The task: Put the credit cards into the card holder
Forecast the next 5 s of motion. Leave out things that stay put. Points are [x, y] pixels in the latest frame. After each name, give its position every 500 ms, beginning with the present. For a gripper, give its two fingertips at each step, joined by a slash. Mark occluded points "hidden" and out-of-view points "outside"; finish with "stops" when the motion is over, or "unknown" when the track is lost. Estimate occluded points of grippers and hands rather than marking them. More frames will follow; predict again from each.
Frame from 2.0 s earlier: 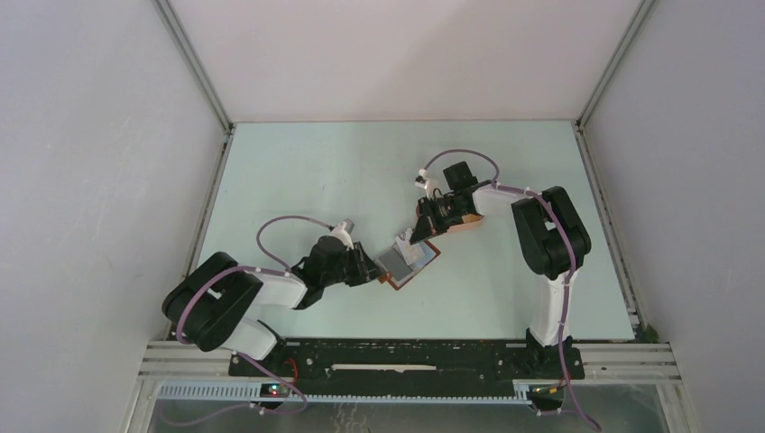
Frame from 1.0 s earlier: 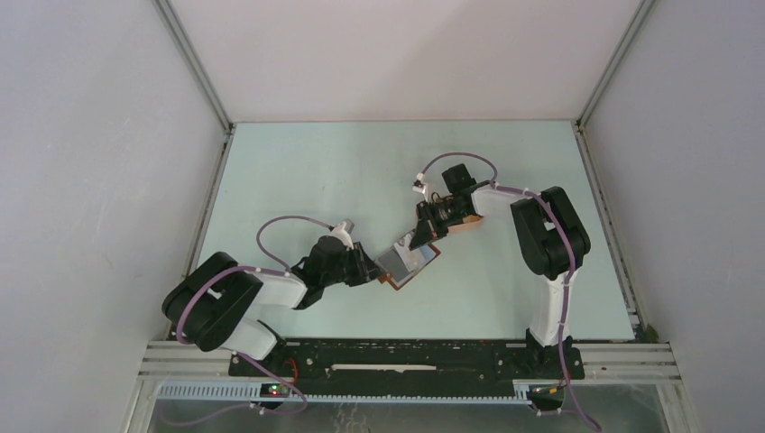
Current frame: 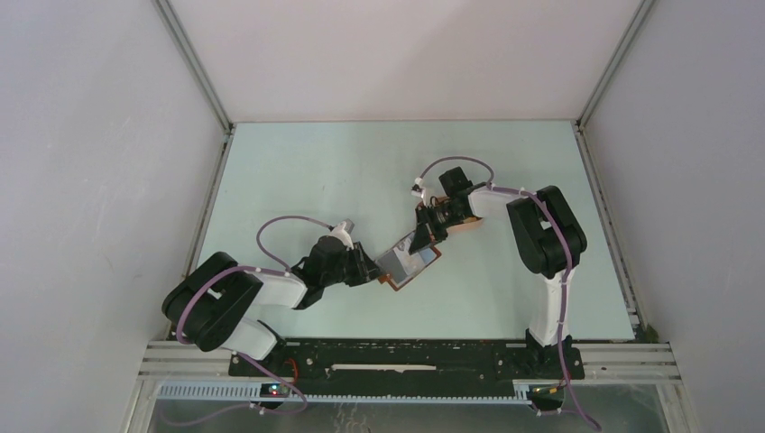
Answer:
brown card holder: [409, 262] [410, 264] [410, 267] [410, 269] [412, 268] [412, 271] [412, 273] [412, 275] stops
white credit card: [409, 257] [410, 261] [407, 265] [404, 269] [405, 271] [403, 274] [401, 276] [400, 277] [399, 279] stops
robot's right gripper: [410, 252]/[410, 252] [410, 256]/[410, 256] [409, 258]/[409, 258] [403, 264]/[405, 264] [407, 262]/[412, 259] [403, 270]/[408, 265] [402, 278]/[408, 271] [413, 263]/[415, 261] [413, 271]/[413, 271] [408, 282]/[408, 282] [418, 252]/[418, 252]

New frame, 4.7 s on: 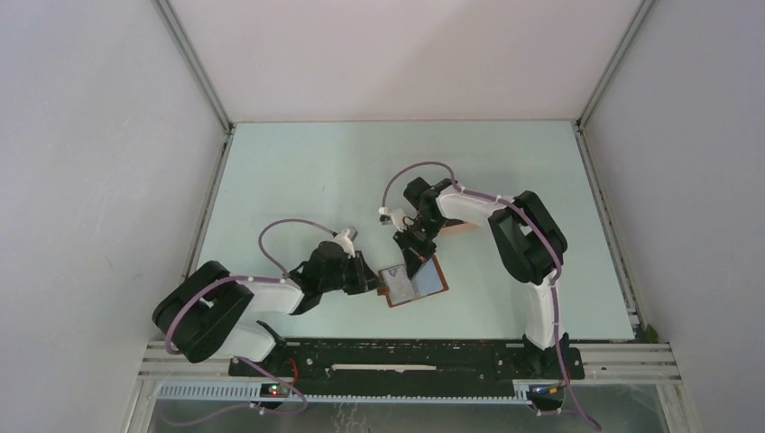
robot's left gripper: [381, 283]/[383, 283] [365, 254]/[370, 255] [345, 219]/[371, 226] [360, 225]/[383, 233] [365, 225]/[387, 233] [365, 226]/[387, 233] [366, 226]/[387, 233] [366, 226]/[387, 233] [369, 230]/[390, 237] [374, 238]/[392, 242] [392, 238]/[402, 237]
robot's right gripper: [411, 276]/[411, 276] [431, 219]/[431, 218] [440, 189]/[456, 176] [433, 212]/[446, 211] [431, 209]/[444, 210] [428, 212]/[441, 213] [421, 215]/[432, 216] [419, 216]/[431, 217] [423, 213]/[436, 214] [422, 214]/[434, 215] [418, 215]/[429, 218]

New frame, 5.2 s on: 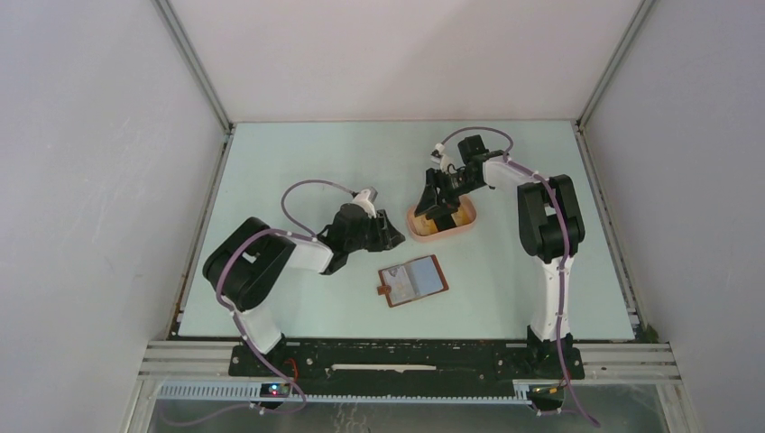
black credit card: [443, 220] [442, 220] [440, 220] [438, 219] [437, 218] [433, 218] [428, 221] [428, 221] [429, 221] [436, 219] [441, 216]
robot's right gripper: [416, 214]/[426, 218] [434, 205]/[450, 205] [433, 212]/[449, 211] [424, 214]/[438, 217] [420, 213]/[431, 218] [418, 209]/[426, 214] [412, 215]/[418, 220] [414, 220]/[423, 224] [413, 222]/[423, 225] [418, 222]/[426, 225] [420, 219]/[427, 222]

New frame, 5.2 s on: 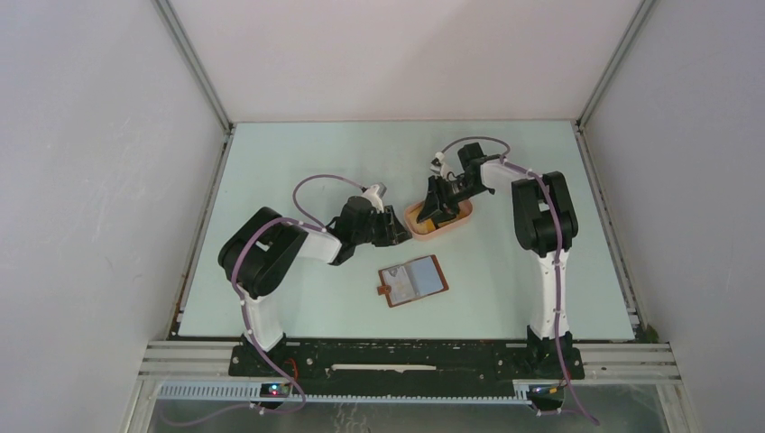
black credit card: [441, 216] [441, 216] [441, 215] [441, 215] [439, 215] [434, 216] [429, 217] [424, 218] [419, 219] [414, 220] [402, 231]
robot's left gripper: [403, 236]/[411, 236] [404, 236]/[411, 236] [404, 236]/[411, 236] [404, 236]/[411, 236] [404, 236]/[411, 236] [404, 236]/[411, 236] [395, 230]/[404, 230] [387, 230]/[395, 231] [395, 225]/[397, 227] [403, 216]/[404, 217] [399, 219]/[399, 219]
robot's right gripper: [417, 221]/[424, 224] [414, 222]/[421, 225] [420, 219]/[427, 222] [427, 216]/[432, 219] [431, 215]/[435, 217] [437, 213]/[437, 213] [448, 196]/[448, 196] [436, 215]/[436, 215] [416, 221]/[416, 221] [414, 221]/[414, 221] [420, 223]/[420, 219]

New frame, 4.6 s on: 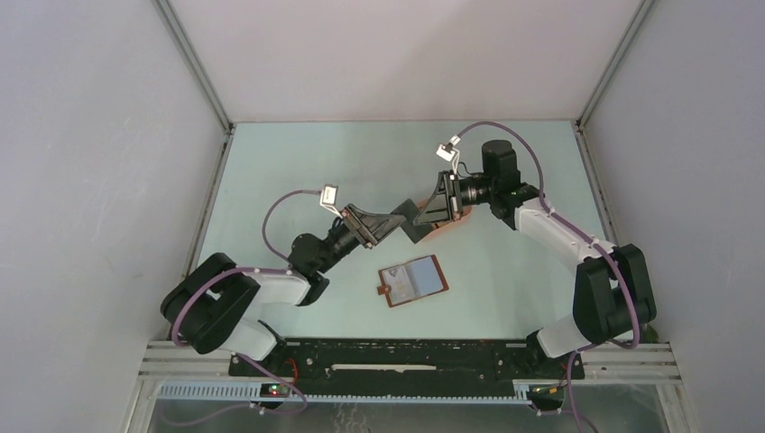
black credit card: [412, 220] [398, 234] [396, 267] [398, 272] [400, 277] [402, 280] [405, 280] [408, 282] [411, 282] [414, 281] [419, 280]
robot's left gripper: [404, 216]/[404, 216] [392, 227]/[392, 227] [389, 261]/[389, 261] [392, 270]/[392, 270] [395, 272]/[395, 272] [395, 273]/[395, 273] [399, 273]/[399, 273] [402, 274]/[402, 274] [406, 277]/[406, 277] [409, 276]/[409, 276] [413, 274]/[413, 274]
robot's right gripper: [413, 221]/[413, 221] [429, 222]/[430, 216] [431, 256]/[431, 256] [432, 275]/[432, 275] stops

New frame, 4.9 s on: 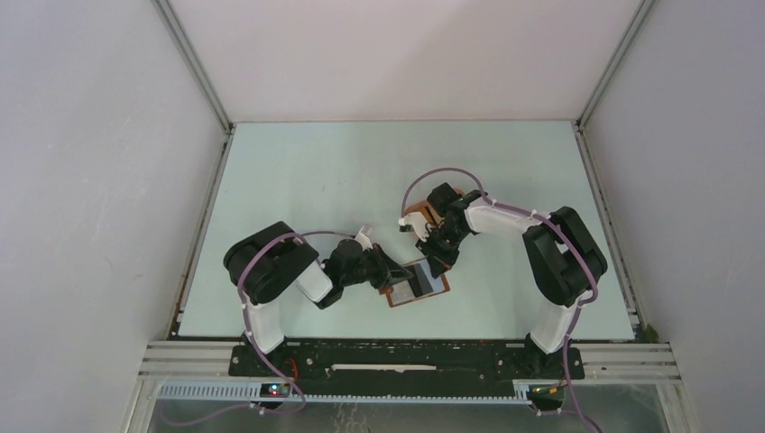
robot's left gripper: [412, 274]/[412, 274] [412, 274]/[413, 273] [412, 273]/[414, 272] [412, 272]/[413, 271] [412, 272]/[414, 269] [405, 270]/[409, 266] [382, 280]/[394, 277] [381, 298]/[396, 291] [380, 298]/[401, 296] [386, 293]/[402, 298] [390, 294]/[403, 299]
robot's right gripper: [434, 277]/[434, 277] [412, 290]/[412, 290] [400, 290]/[400, 290] [407, 285]/[407, 285] [423, 279]/[423, 279] [434, 261]/[435, 258] [440, 266]/[445, 261] stops

